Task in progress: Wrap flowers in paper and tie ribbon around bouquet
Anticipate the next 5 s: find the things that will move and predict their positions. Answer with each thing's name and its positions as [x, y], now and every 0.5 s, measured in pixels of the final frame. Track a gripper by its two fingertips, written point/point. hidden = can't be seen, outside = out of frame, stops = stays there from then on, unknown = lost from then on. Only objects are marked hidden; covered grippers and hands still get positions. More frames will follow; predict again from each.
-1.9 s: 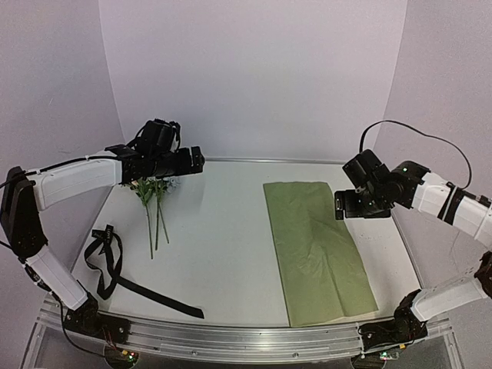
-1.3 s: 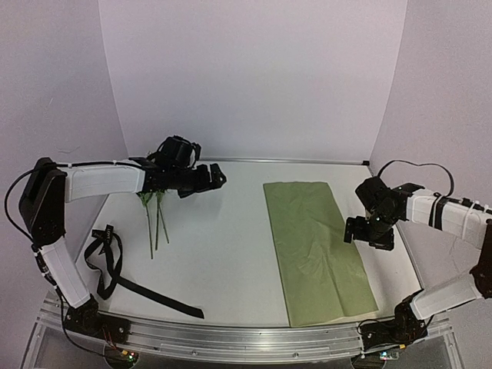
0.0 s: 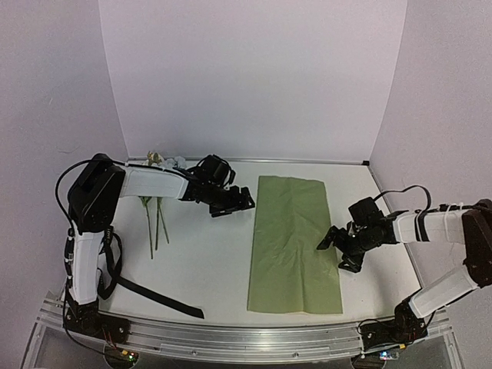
green and tan wrapping paper: [294, 244] [290, 243] [287, 242] [287, 241] [289, 241] [290, 240] [289, 242] [288, 242] [285, 240] [277, 234] [268, 230]
left gripper: [248, 208]/[254, 204] [250, 226]/[256, 222] [250, 231]/[255, 228] [254, 233]/[262, 228] [261, 237]/[271, 228] [267, 240]/[281, 228] [255, 242]/[272, 227] [248, 247]/[265, 230] [250, 245]/[261, 233] [230, 231]/[234, 225] [201, 224]/[204, 219]
right gripper: [317, 248]/[340, 267] [322, 251]/[334, 261] [324, 254]/[330, 258] [319, 242]/[322, 245] [310, 223]/[313, 226] [301, 204]/[304, 207] [286, 198]/[290, 201] [268, 195]/[272, 198] [256, 192]/[260, 195] [253, 197]/[267, 204] [259, 210]/[284, 222]

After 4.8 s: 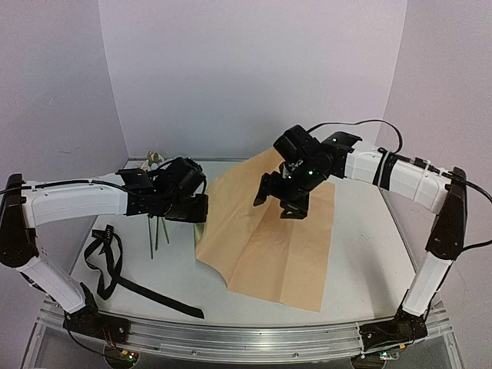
green and tan wrapping paper: [269, 229] [267, 231] [264, 232] [269, 233] [279, 234] [278, 234] [278, 234] [277, 233] [273, 231] [269, 229] [264, 230]
left gripper: [204, 221]/[207, 215] [197, 229]/[201, 224] [190, 237]/[195, 233] [193, 250]/[199, 247] [203, 247]/[211, 245] [198, 206]/[205, 204] [213, 189]/[219, 187] [226, 186]/[231, 184] [226, 192]/[231, 189] [223, 204]/[227, 202] [236, 240]/[241, 238]
right gripper: [254, 204]/[281, 217] [265, 219]/[288, 229] [275, 234]/[294, 241] [290, 242]/[306, 246] [308, 234]/[326, 237] [320, 243]/[344, 248] [331, 262]/[356, 275] [329, 270]/[349, 286] [327, 270]/[338, 283] [331, 257]/[335, 262] [327, 222]/[330, 226]

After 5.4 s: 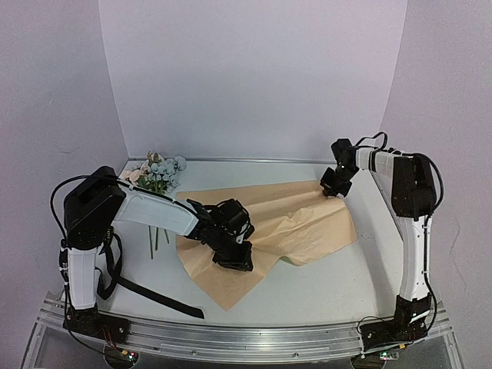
green and tan wrapping paper: [260, 231] [263, 235] [263, 235] [268, 234] [272, 233] [273, 233] [274, 232] [272, 232] [270, 232] stops
left gripper: [247, 271]/[252, 269] [257, 262]/[273, 260] [234, 243]/[244, 241] [245, 246]/[253, 242] [248, 250]/[254, 246] [234, 257]/[240, 253] [220, 265]/[225, 260] [212, 256]/[217, 251] [205, 246]/[210, 241] [199, 242]/[206, 236] [173, 213]/[190, 203]
right gripper: [323, 191]/[327, 195] [319, 178]/[341, 192] [289, 222]/[305, 231] [284, 230]/[296, 235] [283, 236]/[292, 240] [286, 242]/[295, 245] [290, 248]/[298, 250] [279, 252]/[286, 254] [267, 257]/[273, 258] [259, 259]/[269, 261] [260, 234]/[282, 238]

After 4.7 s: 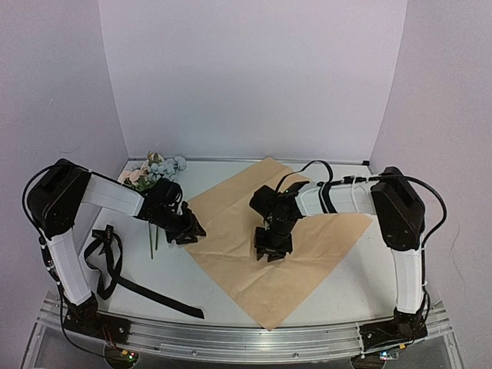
green and tan wrapping paper: [267, 234] [267, 234] [267, 234] [267, 234] [267, 234] [267, 234] [265, 236] [258, 243] stops
bunch of artificial flowers: [154, 187] [154, 187] [154, 186] [154, 185] [153, 183] [151, 175] [154, 161] [165, 160] [194, 164] [200, 171] [203, 172]
left gripper: [198, 241]/[205, 235] [161, 199]/[183, 187] [144, 203]/[172, 194] [145, 201]/[163, 196] [149, 196]/[155, 194] [147, 188]/[152, 186] [149, 177]/[154, 175] [161, 178]/[166, 176] [190, 184]/[194, 181] [195, 191]/[199, 188] [198, 192]/[202, 188]
right gripper: [258, 259]/[268, 261] [261, 222]/[288, 227] [278, 231]/[306, 236] [282, 234]/[310, 239] [276, 235]/[303, 239] [261, 243]/[288, 243] [257, 256]/[285, 252] [251, 266]/[280, 261] [246, 210]/[275, 219] [208, 197]/[227, 220] [193, 209]/[199, 218]

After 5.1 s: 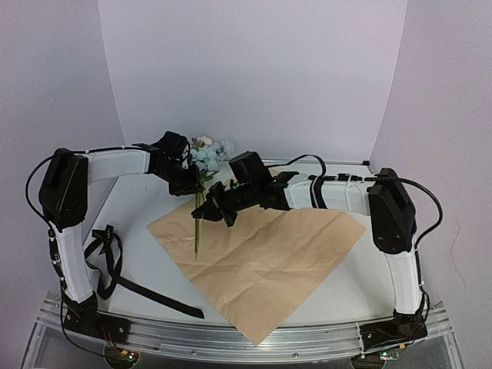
bunch of artificial flowers: [204, 171] [223, 156] [240, 172] [257, 187] [263, 192] [263, 192] [263, 194] [258, 196] [256, 189] stops
left gripper: [198, 192]/[202, 188] [218, 180]/[221, 177] [229, 184]/[237, 178] [240, 188]/[253, 179] [226, 212]/[237, 205] [201, 244]/[208, 239] [200, 249]/[204, 245] [198, 258]/[202, 254] [197, 258]/[202, 254] [196, 255]/[203, 250] [198, 253]/[207, 248]
right gripper: [191, 213]/[194, 217] [223, 211]/[226, 214] [245, 226]/[256, 227] [267, 241]/[287, 240] [262, 234]/[287, 234] [245, 219]/[274, 219] [250, 223]/[271, 223] [262, 227]/[267, 227] [257, 216]/[264, 218] [262, 221]/[275, 223] [268, 229]/[288, 232]

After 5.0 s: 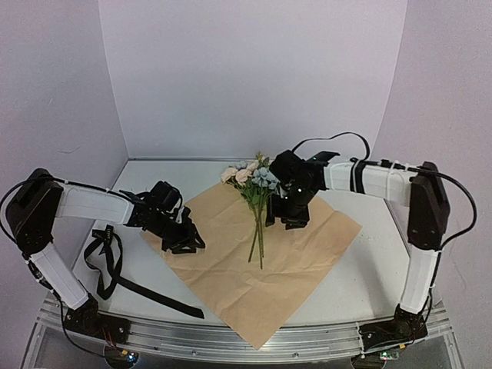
green and tan wrapping paper: [254, 248] [254, 248] [254, 248] [254, 248] [254, 244] [256, 233] [258, 228] [258, 228] [257, 228] [255, 229] [252, 230]
left gripper: [195, 252]/[204, 247] [231, 261]/[238, 258] [234, 266]/[239, 263] [234, 266]/[239, 263] [229, 259]/[234, 257] [225, 259]/[229, 256] [226, 259]/[229, 255] [232, 255]/[235, 252] [237, 251]/[240, 248] [240, 236]/[244, 233] [245, 229]/[249, 226]
right gripper: [267, 225]/[286, 228] [287, 276]/[310, 281] [280, 288]/[301, 303] [276, 298]/[293, 314] [273, 294]/[279, 300] [269, 268]/[273, 272] [267, 252]/[270, 258] [266, 250]/[270, 260] [266, 247]/[271, 262] [275, 245]/[288, 262] [263, 264]/[274, 279]

